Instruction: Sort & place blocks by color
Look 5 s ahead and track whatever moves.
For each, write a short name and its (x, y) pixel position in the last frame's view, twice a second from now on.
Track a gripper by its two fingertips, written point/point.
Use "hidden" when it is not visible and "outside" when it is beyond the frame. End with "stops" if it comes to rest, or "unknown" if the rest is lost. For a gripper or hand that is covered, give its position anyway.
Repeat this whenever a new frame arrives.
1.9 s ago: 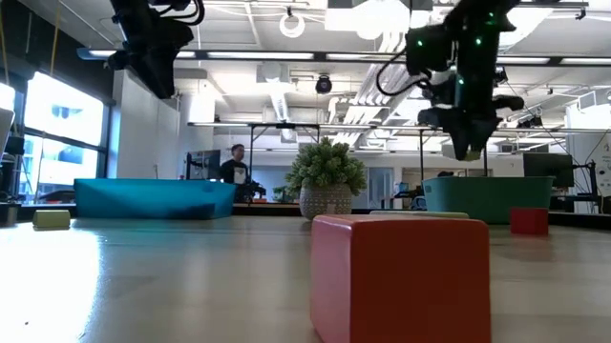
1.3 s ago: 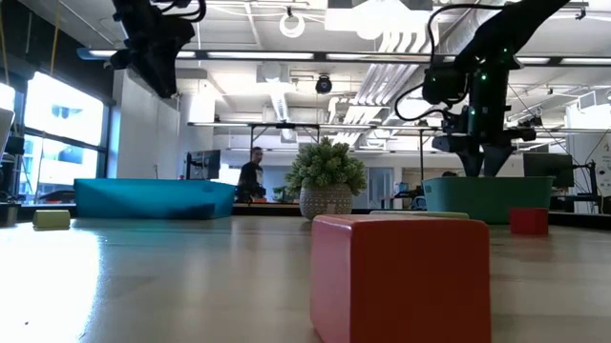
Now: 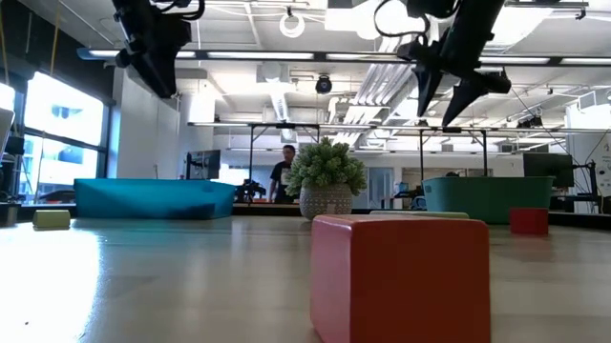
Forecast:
robot's left gripper: (164, 97)/(173, 93) (165, 97)/(173, 93) (166, 97)/(173, 93) (166, 97)/(173, 93) (166, 97)/(173, 93) (165, 97)/(174, 93) (165, 97)/(174, 93) (165, 97)/(174, 93) (165, 97)/(174, 93) (165, 97)/(175, 93) (175, 92)/(181, 83)
robot's right gripper: (421, 117)/(443, 125) (461, 101)/(487, 112) (540, 76)/(568, 92) outside outside outside outside outside outside outside (578, 146)/(595, 157)

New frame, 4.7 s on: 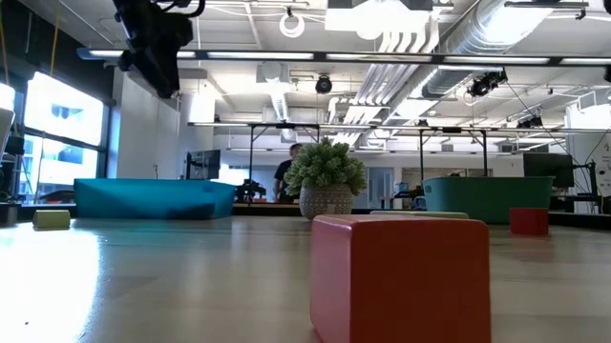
robot's left gripper: (168, 96)/(177, 90) (178, 87)/(183, 75) (208, 49)/(206, 26) (242, 3)/outside outside outside outside outside outside outside outside
robot's right gripper: outside (498, 124)/(511, 135) (361, 54)/(370, 63) (318, 8)/(324, 17) outside outside outside outside outside outside outside

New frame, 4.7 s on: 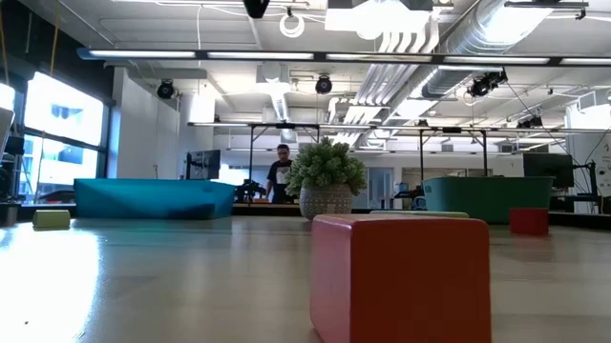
robot's left gripper: outside outside (258, 7)/outside (101, 8)/outside outside outside outside outside outside outside outside
robot's right gripper: outside outside outside outside/(304, 4) outside/(314, 21) outside/(325, 25) outside/(359, 35) (379, 39)/(409, 80) (362, 73)/(404, 119) (374, 172)/(421, 200) (403, 255)/(448, 267)

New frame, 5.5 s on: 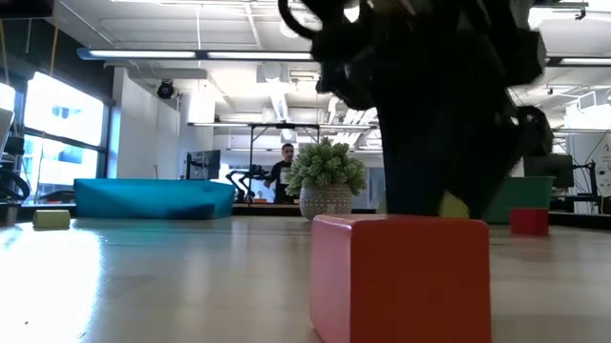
yellow block: (422, 219) (361, 125) (359, 84) (402, 98) (442, 127) (465, 161) hidden hidden hidden hidden hidden
robot's left gripper: outside (20, 65)/outside (167, 81)/(153, 63) (226, 93)/(226, 79) (306, 62)/(311, 44) (302, 80)/(309, 67) (260, 103)/(266, 95) (229, 85)/(232, 81) (218, 81)/(219, 78) stops
robot's right gripper: (405, 236)/(427, 245) (325, 107)/(339, 119) (350, 87)/(359, 92) (399, 105)/(406, 104) (439, 131)/(446, 128) (463, 173)/(471, 171) (462, 182)/(475, 178) (429, 149)/(446, 152) (384, 125)/(402, 134) (374, 127)/(399, 140) (389, 194)/(417, 199)

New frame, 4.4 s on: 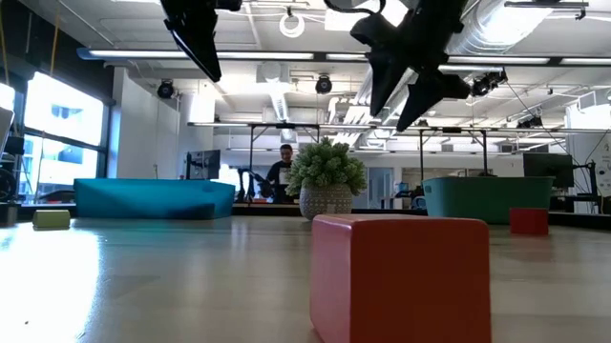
flat red block: hidden hidden hidden hidden (317, 119) (303, 103) (290, 90) (287, 89) (287, 89) (287, 90) (249, 68)
robot's left gripper: (218, 81)/(219, 78) (218, 81)/(219, 78) (218, 81)/(219, 78) (218, 82)/(219, 77) (217, 89)/(226, 79) (246, 75)/(259, 59) (255, 70)/(270, 53) (272, 84)/(288, 68) (281, 94)/(292, 83) (287, 88)/(290, 85) (270, 87)/(273, 84)
robot's right gripper: (374, 118)/(399, 131) (386, 181)/(414, 187) (400, 239)/(428, 238) (410, 236)/(421, 236) (339, 145)/(347, 153) (309, 114)/(313, 120) (292, 99)/(296, 101) (294, 102)/(298, 103) (294, 103)/(297, 104) (295, 104)/(299, 105) (297, 106)/(308, 114)

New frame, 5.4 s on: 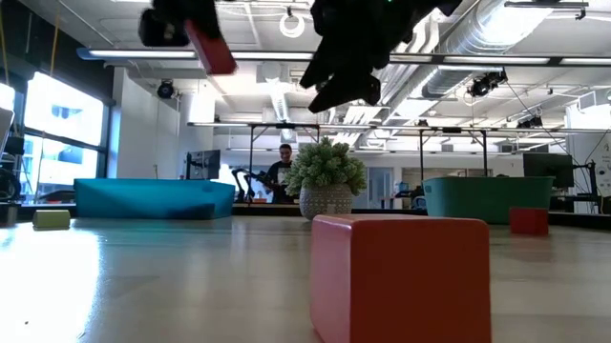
red cube: (401, 288) (401, 288) (401, 288) (401, 288) (401, 288) (401, 288) (401, 288) (379, 280) (330, 212) (282, 115) (269, 62)
robot's left gripper: (211, 47)/(213, 42) outside outside outside outside outside outside outside outside (100, 27)/(93, 0) (177, 37)/(177, 20)
robot's right gripper: (304, 89)/(312, 110) (331, 19)/(337, 67) outside/(347, 5) outside/(332, 18) (393, 5)/(347, 95) (435, 151)/(358, 196) (442, 229)/(359, 242) (386, 245)/(351, 254) (327, 196)/(313, 207) (277, 101)/(275, 109) (270, 43)/(272, 52)

